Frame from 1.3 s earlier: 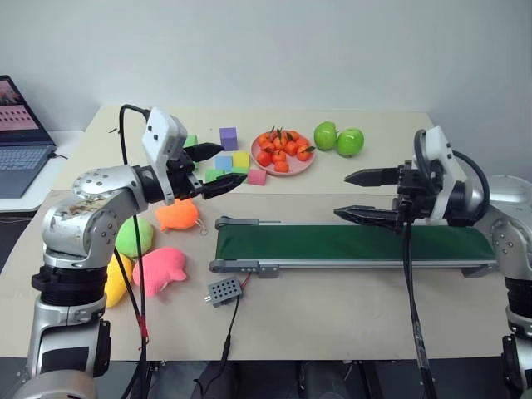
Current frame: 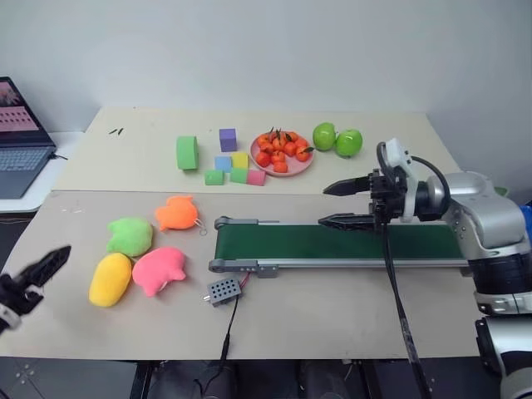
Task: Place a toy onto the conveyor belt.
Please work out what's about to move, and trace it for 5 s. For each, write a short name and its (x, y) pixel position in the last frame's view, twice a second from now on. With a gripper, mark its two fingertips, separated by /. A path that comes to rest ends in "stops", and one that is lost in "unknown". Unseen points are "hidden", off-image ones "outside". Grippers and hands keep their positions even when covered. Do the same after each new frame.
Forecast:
yellow plush toy: (111, 279) (112, 277) (113, 273) (109, 270) (72, 259) (167, 126) (197, 167) (227, 208) (259, 227) (293, 233) (329, 237)
left gripper: (71, 246)/(67, 254) (85, 265)/(84, 282) (99, 270)/(102, 297) (103, 278)/(101, 293) (64, 271)/(65, 286) (158, 138)/(155, 151) (188, 174)/(183, 187) (218, 210)/(211, 223) (224, 216)/(223, 232) (213, 203)/(225, 224) (212, 190)/(233, 217)
right gripper: (322, 192)/(318, 221) (320, 187)/(319, 220) (323, 180)/(323, 216) (325, 178)/(326, 215) (323, 176)/(323, 213) (314, 180)/(314, 214) (324, 178)/(320, 213) (334, 177)/(326, 211) (341, 177)/(332, 211) (348, 178)/(338, 212) (354, 179)/(344, 212)

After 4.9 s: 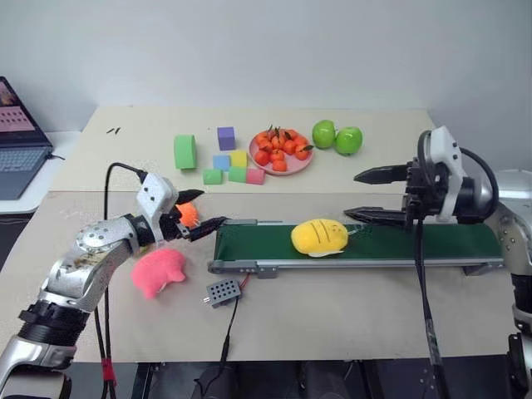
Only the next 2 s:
yellow plush toy: (319, 238) (370, 236) (419, 235) (464, 235) (496, 235)
left gripper: (205, 192)/(227, 218) (227, 182)/(244, 213) (228, 170)/(246, 201) (232, 160)/(251, 191) (234, 155)/(255, 186)

